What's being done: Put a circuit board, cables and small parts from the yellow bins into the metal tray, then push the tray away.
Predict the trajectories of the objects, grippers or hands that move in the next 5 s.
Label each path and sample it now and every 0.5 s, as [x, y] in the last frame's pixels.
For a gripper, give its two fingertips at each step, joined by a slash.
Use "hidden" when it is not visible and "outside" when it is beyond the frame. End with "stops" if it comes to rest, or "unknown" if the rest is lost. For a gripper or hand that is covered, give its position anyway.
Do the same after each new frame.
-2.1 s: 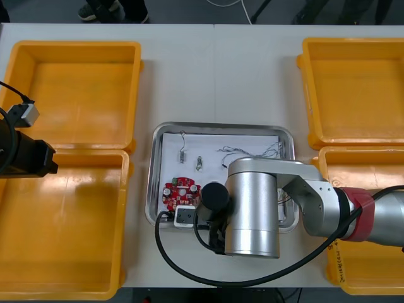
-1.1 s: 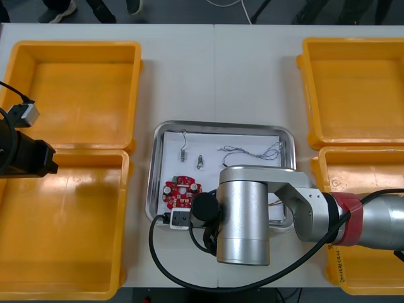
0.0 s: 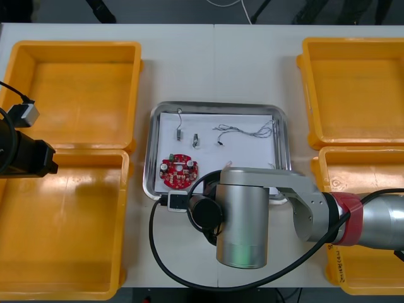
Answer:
metal tray: [218, 152] [220, 144] [223, 133] [226, 119] [225, 106] [222, 93] [219, 80] [221, 69] [222, 61] stops
right gripper: [218, 207]/[218, 193] [220, 198]/[221, 183] [223, 186]/[223, 171] [224, 170]/[225, 156] [223, 155]/[224, 141] [221, 140]/[222, 127] [220, 126]/[221, 113] [221, 114]/[223, 101] [223, 104]/[224, 92] [222, 104]/[224, 91] [217, 112]/[218, 99]

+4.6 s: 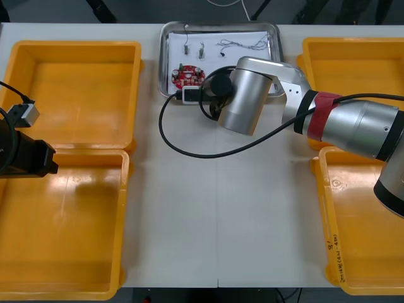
right gripper: [222, 104]/[223, 92] [216, 114]/[217, 100] [214, 125]/[216, 111] [235, 152]/[239, 136] [285, 148]/[278, 129] [345, 129]/[351, 109] [383, 155]/[388, 135] [383, 158]/[388, 139] [382, 161]/[389, 144] stops

